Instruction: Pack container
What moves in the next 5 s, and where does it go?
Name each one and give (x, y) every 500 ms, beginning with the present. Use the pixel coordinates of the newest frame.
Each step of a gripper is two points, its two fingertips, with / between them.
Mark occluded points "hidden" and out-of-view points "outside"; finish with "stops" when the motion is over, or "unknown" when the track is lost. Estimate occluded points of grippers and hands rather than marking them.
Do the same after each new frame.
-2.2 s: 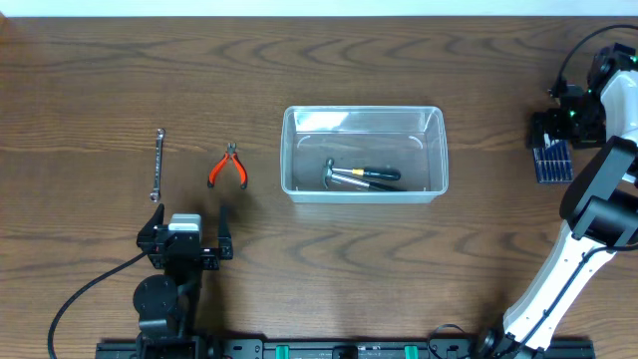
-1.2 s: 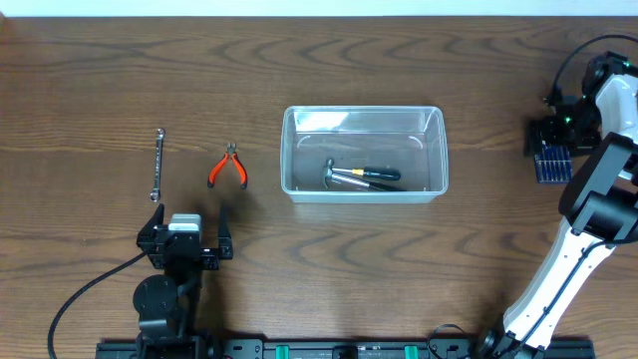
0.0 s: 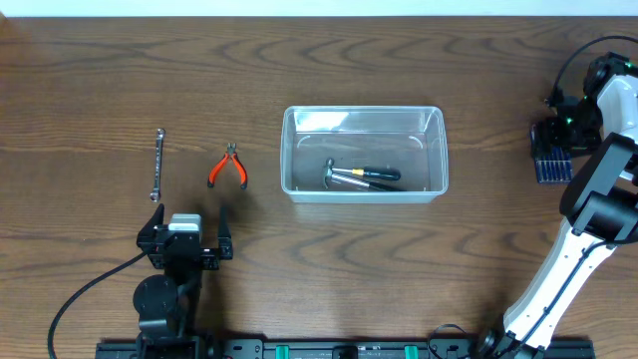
blue precision screwdriver set: (551, 154) (552, 151) (550, 130) (510, 94) (432, 82) (378, 98) (347, 129) (348, 149) (350, 161) (352, 164) (354, 169)
robot's right gripper: (536, 155)/(566, 156) (536, 157)/(566, 158) (541, 130)/(572, 131) (488, 89)/(518, 81) (407, 86)/(433, 68) (358, 103)/(378, 78) (339, 146)/(353, 121) (342, 167)/(355, 144) (344, 180)/(357, 158) (344, 176)/(356, 155) (348, 183)/(361, 162)

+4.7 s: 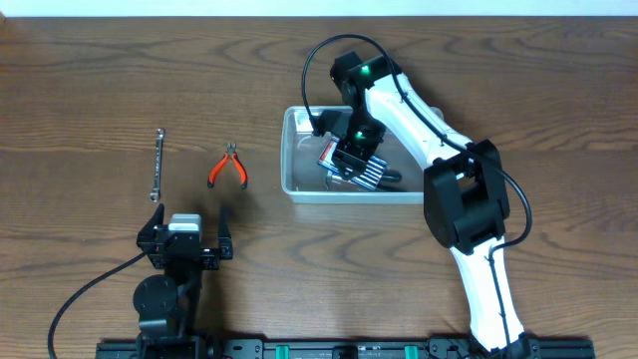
blue precision screwdriver set: (352, 165) (355, 172) (357, 155) stops
robot's left gripper: (166, 205)/(220, 208) (165, 205)/(220, 208) (166, 205)/(220, 208) (166, 205)/(220, 208) (166, 205)/(220, 208) (166, 205)/(220, 208) (165, 205)/(220, 208) (168, 205)/(222, 207) (153, 188)/(211, 197) (189, 192)/(237, 190) (184, 175)/(232, 169)
robot's right gripper: (346, 177)/(358, 156) (349, 183)/(361, 162) (346, 171)/(362, 144) (346, 152)/(367, 119) (386, 64)/(432, 28) (573, 39)/outside (544, 69)/(600, 83) (532, 101)/(584, 116) stops

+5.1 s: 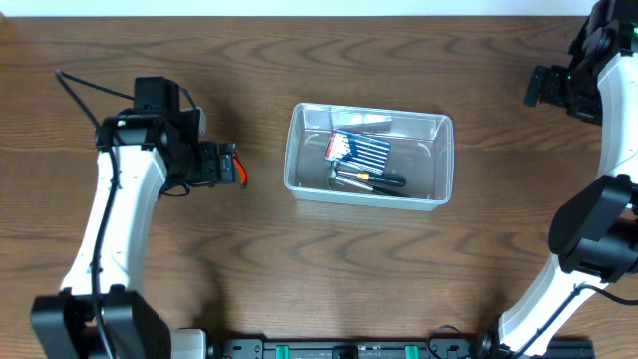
robot's left gripper: (186, 177)/(234, 171) (202, 176)/(249, 176) (207, 158)/(252, 150) (216, 170)/(259, 156) (219, 168)/(259, 151) (217, 161)/(259, 149) (219, 153)/(261, 142) (216, 163)/(258, 152) (221, 168)/(262, 152) stops

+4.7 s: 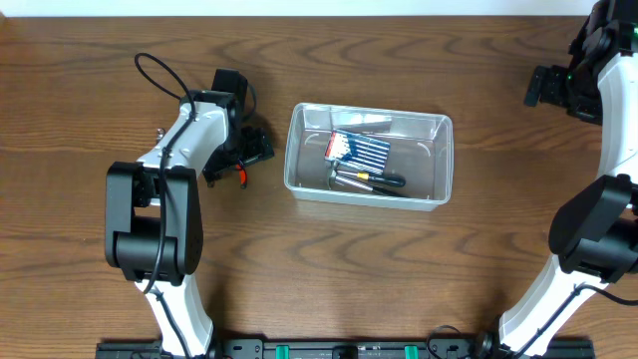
red-handled pliers: (228, 166) (228, 166) (228, 166) (228, 166) (228, 166) (228, 165) (228, 161) (226, 155) (225, 150) hidden hidden
robot's left gripper: (222, 174)/(262, 158) (223, 174)/(263, 158) (224, 175)/(264, 159) (229, 171)/(259, 159) (234, 169)/(252, 162) (240, 167)/(246, 164) (241, 166)/(244, 165) (242, 165)/(243, 165) (239, 146)/(240, 146) (258, 107)/(259, 107) (349, 119)/(350, 120)

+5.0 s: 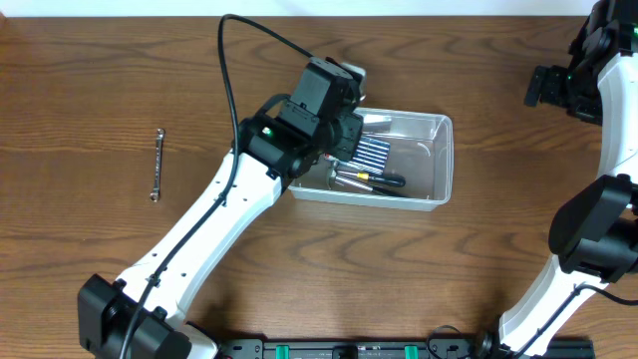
robot's left gripper: (349, 119)/(350, 120) (354, 135)/(355, 135) (353, 152)/(354, 153) (352, 159)/(352, 160) (350, 164)/(351, 165) (350, 164)/(351, 165) (350, 164)/(351, 165) (348, 164)/(353, 166) (347, 163)/(354, 167) (322, 114)/(361, 129) (219, 102)/(273, 108)

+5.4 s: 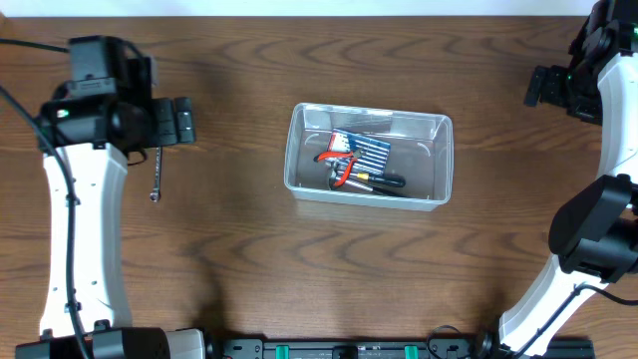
robot's left gripper: (132, 124)/(188, 120) (115, 133)/(166, 130) (132, 150)/(178, 147) (138, 152)/(182, 151) (143, 156)/(186, 156) (136, 156)/(179, 153) (136, 156)/(179, 154) (138, 159)/(181, 156) (142, 160)/(184, 156) stops

